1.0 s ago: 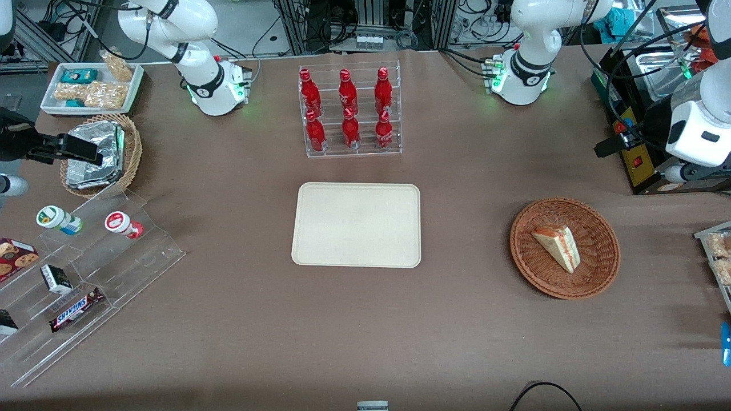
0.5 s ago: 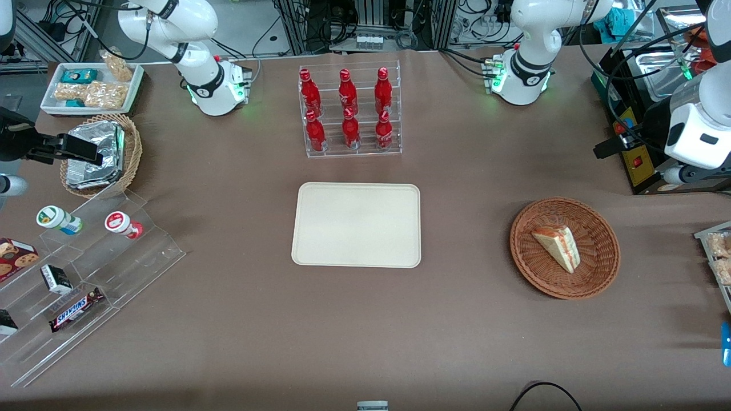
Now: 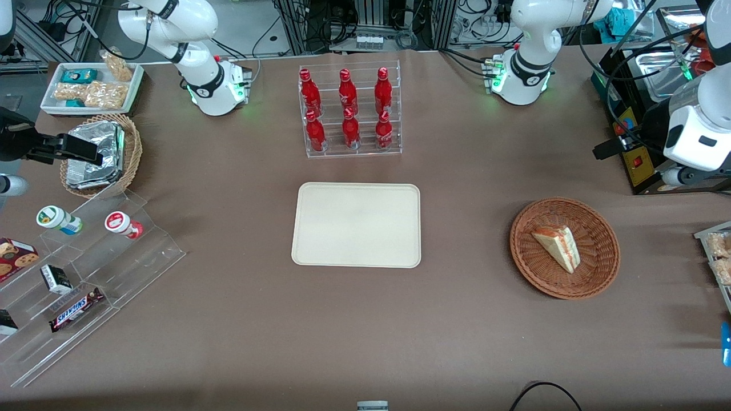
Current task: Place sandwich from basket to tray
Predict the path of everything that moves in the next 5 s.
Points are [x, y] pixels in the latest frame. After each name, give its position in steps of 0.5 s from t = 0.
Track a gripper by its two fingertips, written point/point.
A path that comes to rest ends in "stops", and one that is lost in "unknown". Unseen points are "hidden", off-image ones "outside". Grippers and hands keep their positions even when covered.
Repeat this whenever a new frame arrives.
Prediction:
triangular sandwich: [559, 247] [559, 247] [559, 247] [559, 247] [559, 247] [559, 247] [559, 247] [541, 242] [507, 233] [472, 223] [413, 214]
gripper: [597, 154]/[637, 137] [594, 152]/[633, 135] [589, 158]/[626, 141] [563, 200]/[593, 184] [558, 226]/[582, 207] [552, 242]/[574, 223] [545, 248]/[565, 231] [550, 243]/[556, 238] [548, 233]/[554, 228] [487, 205]/[495, 203] [403, 198]/[412, 198]

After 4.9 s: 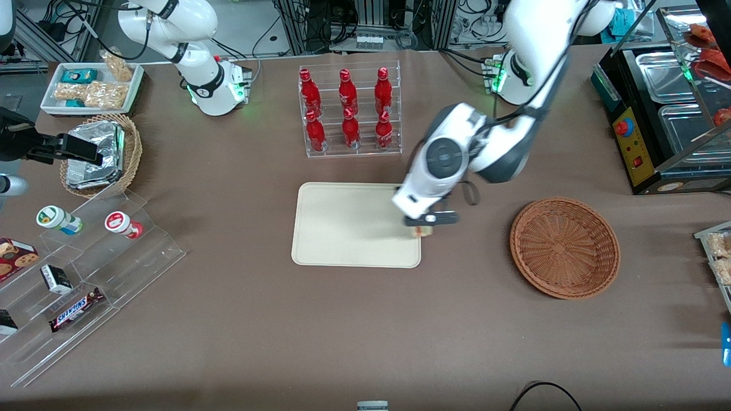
triangular sandwich: [420, 215] [365, 210] [349, 210] stops
gripper: [413, 199]/[422, 198] [360, 194]/[371, 195] [345, 198]/[357, 198] [336, 199]/[365, 197] [350, 198]/[382, 194] [432, 180]/[470, 169] [551, 169]/[591, 156] [588, 157]/[632, 147] [603, 147]/[648, 135] [602, 159]/[646, 146] [595, 164]/[638, 153]

